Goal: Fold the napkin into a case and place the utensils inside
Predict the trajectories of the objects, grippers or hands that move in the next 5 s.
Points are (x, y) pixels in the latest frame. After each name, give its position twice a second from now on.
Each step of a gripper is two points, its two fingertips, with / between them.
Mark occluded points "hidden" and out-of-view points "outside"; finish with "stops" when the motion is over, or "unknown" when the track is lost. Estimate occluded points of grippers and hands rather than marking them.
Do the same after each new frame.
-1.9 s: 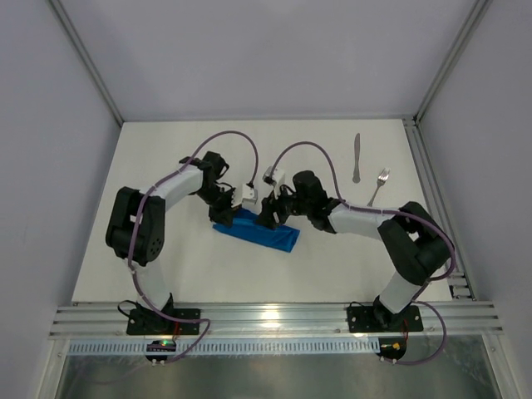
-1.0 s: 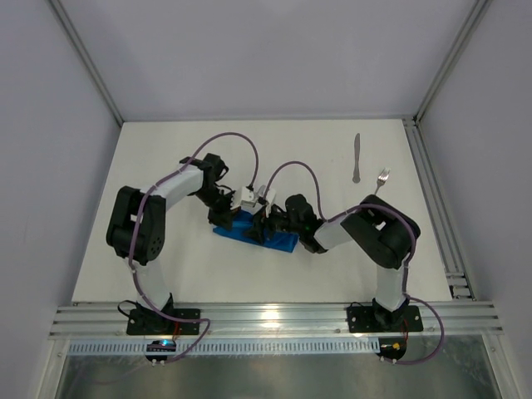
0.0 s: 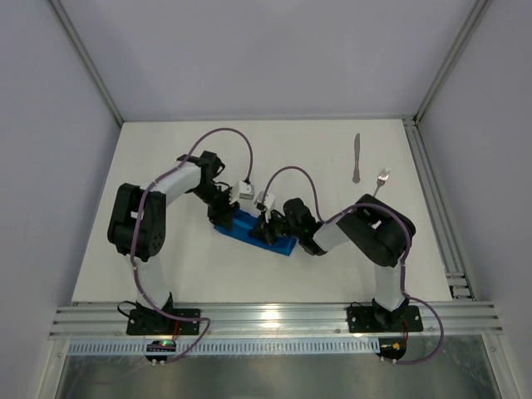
blue folded napkin: (255, 232) (255, 230) (255, 230) (256, 228) (258, 227) (259, 227) (259, 228) (260, 230) (262, 230) (264, 231) (268, 226)
robot's left gripper: (232, 225)/(232, 230) (221, 204)/(224, 215) (221, 220)/(222, 230) (223, 221)/(223, 221) (225, 224)/(225, 224) (226, 221)/(227, 224) (223, 194)/(227, 199) (234, 206)/(238, 214) (236, 207)/(240, 213) (235, 208)/(237, 212) (231, 215)/(231, 215)
robot's right gripper: (249, 233)/(249, 232) (248, 233)/(248, 233) (248, 233)/(248, 233) (244, 235)/(248, 226) (238, 227)/(244, 216) (238, 222)/(238, 222) (238, 224)/(238, 224) (238, 226)/(238, 226) (239, 230)/(239, 230) (244, 231)/(244, 231) (249, 224)/(249, 224)

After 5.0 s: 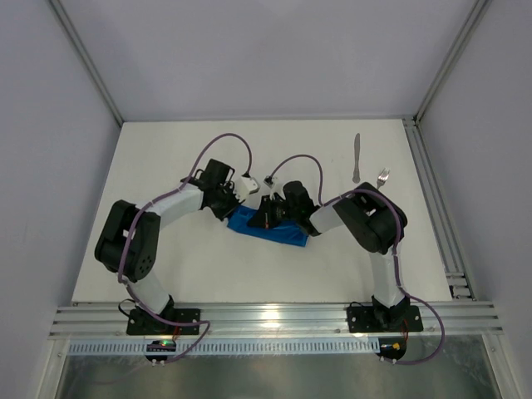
blue folded napkin: (268, 226) (270, 228) (269, 228) (268, 228) (268, 226) (268, 223) (269, 221) (270, 216) (271, 212) stops
robot's left gripper: (231, 215)/(231, 215) (237, 213)/(242, 223) (233, 203)/(238, 212) (240, 207)/(245, 216) (240, 209)/(240, 209) (239, 207)/(239, 207) (238, 208)/(238, 208) (238, 208)/(238, 208) (241, 200)/(243, 202) stops
robot's right gripper: (249, 224)/(249, 224) (248, 224)/(248, 224) (247, 224)/(247, 224) (247, 226)/(247, 226) (248, 225)/(248, 225) (248, 221)/(248, 221) (249, 217)/(249, 217) (252, 211)/(252, 211) stops

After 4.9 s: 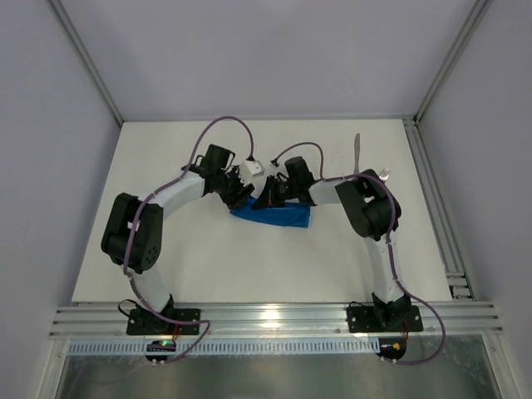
robot's left gripper: (240, 196)/(246, 206) (245, 206)/(245, 206) (243, 201)/(243, 201) (243, 201)/(243, 201) (243, 201)/(243, 201) (245, 203)/(245, 203) (248, 209)/(248, 209) (248, 208)/(248, 208) (248, 208)/(248, 208) (247, 207)/(249, 211) (239, 184)/(244, 194)
robot's right gripper: (253, 208)/(253, 208) (253, 208)/(254, 208) (252, 201)/(260, 202) (266, 192)/(273, 191) (258, 203)/(258, 203) (251, 203)/(251, 203) (252, 203)/(255, 205) (254, 201)/(257, 205) (251, 199)/(254, 203) (250, 203)/(250, 203) (251, 205)/(251, 205)

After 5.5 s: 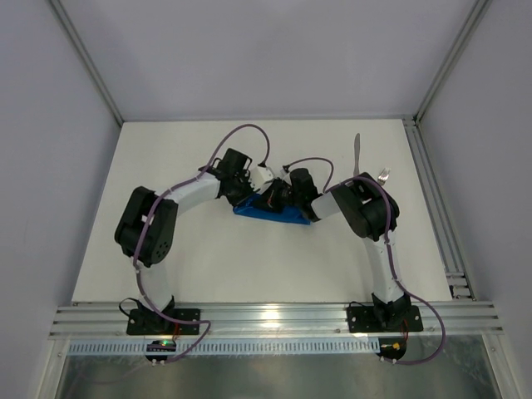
blue folded napkin: (272, 209) (272, 208) (271, 206) (270, 205) (268, 203) (268, 203) (266, 201) stops
robot's right gripper: (250, 205)/(250, 205) (249, 201)/(249, 201) (248, 197)/(248, 197) (244, 193)/(244, 195) (246, 192)/(249, 197) (245, 199)/(245, 199) (241, 199)/(241, 199) (236, 193)/(236, 193) (243, 191)/(244, 192) (252, 201)/(252, 201) (261, 200)/(262, 201)

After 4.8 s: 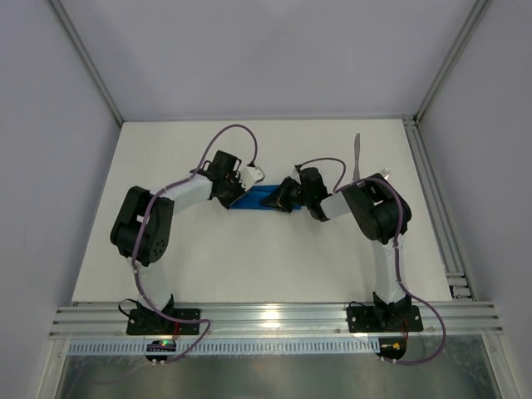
blue folded napkin: (265, 198) (264, 198) (264, 197) (264, 196) (264, 196) (259, 199) (256, 204) (255, 203) (256, 202) (258, 199) (260, 197)
robot's left gripper: (235, 203)/(235, 203) (235, 207)/(235, 207) (234, 206)/(234, 206) (234, 206)/(234, 206) (234, 206)/(234, 206) (231, 206)/(234, 213) (260, 198)/(263, 208) (276, 199)/(278, 209) (275, 201)/(276, 204) stops
robot's right gripper: (260, 203)/(261, 203) (260, 197)/(261, 197) (266, 189)/(268, 191) (294, 187)/(301, 189) (295, 198)/(300, 199) (294, 199)/(294, 199) (293, 203)/(293, 203) (292, 204)/(292, 204) (289, 205)/(294, 206) (295, 191)/(302, 193) (295, 191)/(295, 191)

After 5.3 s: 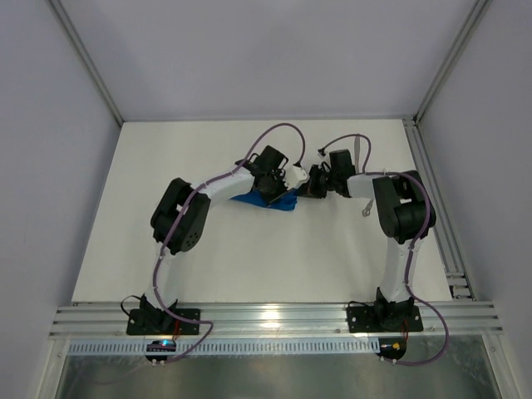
blue folded napkin: (261, 196) (261, 196) (261, 196) (258, 198) (255, 201) (255, 204) (255, 204) (254, 204) (249, 189) (230, 160) (238, 183)
robot's left gripper: (277, 202)/(277, 202) (277, 203)/(277, 204) (277, 203)/(277, 204) (275, 201)/(279, 210) (248, 174)/(254, 192) (253, 188)/(255, 207) (252, 199)/(253, 204) (253, 203)/(253, 203) (246, 189)/(246, 189) (228, 158)/(228, 158) (237, 190)/(237, 192)
robot's right gripper: (295, 194)/(295, 194) (296, 192)/(305, 195) (290, 199)/(299, 204) (292, 203)/(292, 203) (291, 205)/(291, 205) (291, 207)/(291, 207) (291, 207)/(291, 207) (288, 205)/(294, 206) (294, 184)/(311, 178) (303, 174)/(324, 165) (306, 177)/(327, 169)

